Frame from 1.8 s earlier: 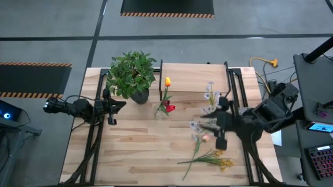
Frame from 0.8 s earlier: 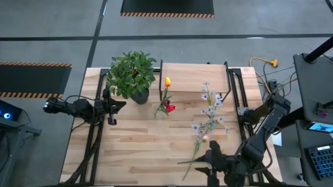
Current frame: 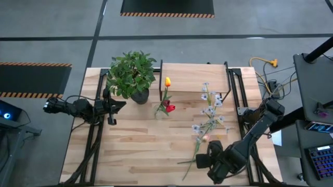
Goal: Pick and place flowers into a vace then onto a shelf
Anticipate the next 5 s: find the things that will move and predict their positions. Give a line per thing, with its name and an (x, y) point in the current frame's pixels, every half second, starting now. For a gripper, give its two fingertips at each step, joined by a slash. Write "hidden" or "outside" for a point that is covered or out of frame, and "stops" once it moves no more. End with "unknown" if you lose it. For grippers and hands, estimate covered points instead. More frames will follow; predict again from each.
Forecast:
pink tulip: (196, 152) (196, 152) (196, 152) (196, 152) (196, 152) (196, 152) (195, 151) (193, 153) (180, 152) (185, 162) (191, 175)
robot's left gripper: (126, 103)/(126, 103) (126, 103)/(126, 103) (126, 103)/(126, 103) (126, 103)/(126, 103) (126, 103)/(126, 103) (126, 103)/(126, 103) (126, 103)/(126, 103) (126, 103)/(126, 103) (126, 103)/(126, 103) (125, 102)/(125, 102) (121, 98)/(121, 99)
robot's right gripper: (205, 161)/(209, 161) (203, 157)/(207, 157) (193, 156)/(196, 157) (191, 162)/(195, 163) (192, 158)/(195, 158) (192, 151)/(196, 152) (193, 153)/(196, 153) (195, 155)/(195, 155) (177, 152)/(177, 152) (181, 162)/(181, 162) (195, 175)/(195, 175)

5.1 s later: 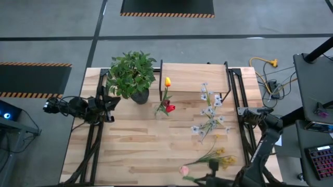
pink tulip: (190, 177) hidden (203, 160) (220, 132) (224, 126) (227, 131) (227, 130) (229, 121) (227, 112) (226, 106) (225, 102)
robot's right gripper: (193, 180)/(193, 180) outside (205, 162)/(205, 162) (217, 130)/(217, 130) (222, 128)/(222, 128) (228, 133)/(228, 133) (226, 132)/(226, 132) (228, 124)/(228, 123) (225, 113)/(225, 113) (224, 106)/(224, 106) (223, 106)/(223, 106)

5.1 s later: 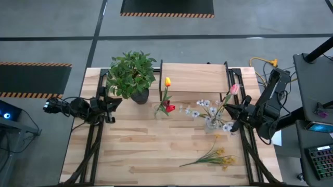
pink tulip: (225, 101) (224, 101) (223, 103) (219, 107) (216, 113) (213, 119) stops
robot's right gripper: (223, 105)/(223, 105) (221, 105)/(221, 105) (220, 106)/(220, 106) (216, 111)/(217, 111) (215, 116)/(217, 110) (222, 122)/(221, 113) (227, 130)/(225, 122) (222, 147)/(220, 139) (215, 151)/(219, 146) (215, 158)/(222, 157) (209, 163)/(216, 161)

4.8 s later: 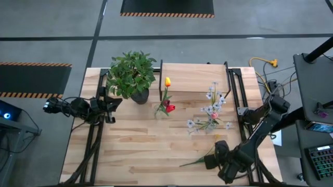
yellow flower bunch: (212, 158) (212, 158) (212, 158) (213, 158) (217, 158) (223, 159) (227, 161) (227, 161) (221, 158) (216, 154) (213, 152)
robot's right gripper: (210, 160)/(217, 159) (209, 164)/(216, 162) (203, 164)/(211, 165) (198, 161)/(205, 163) (199, 161)/(207, 163) (211, 167)/(219, 168) (210, 168)/(219, 169) (210, 167)/(217, 169) (210, 170)/(217, 171) (213, 171)/(215, 171) (214, 171)/(216, 170)

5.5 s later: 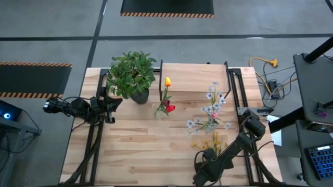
yellow flower bunch: (213, 152) (212, 152) (211, 152) (194, 157) (182, 171) (193, 174) (213, 162) (220, 139) (227, 115) (227, 112) (223, 114)
robot's right gripper: (213, 166)/(220, 165) (212, 165)/(218, 162) (213, 167)/(215, 166) (196, 159)/(196, 159) (185, 175)/(185, 175) (185, 175)/(185, 175) (211, 163)/(211, 163) (218, 135)/(218, 135) (219, 117)/(219, 117) (218, 116)/(218, 116) (216, 117)/(216, 117)

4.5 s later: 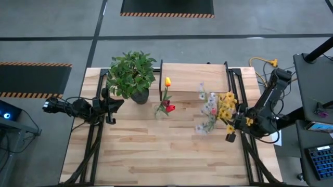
yellow flower bunch: (227, 112) (223, 114) (222, 117) (222, 120) (221, 122) stops
robot's right gripper: (218, 116)/(218, 116) (216, 117)/(216, 117) (215, 120)/(215, 120) (214, 124)/(214, 123) (216, 132)/(217, 123) (222, 140)/(221, 128) (229, 150)/(225, 138) (225, 150)/(222, 139) (217, 145)/(216, 135) (215, 141)/(215, 131) (215, 134)/(215, 125)

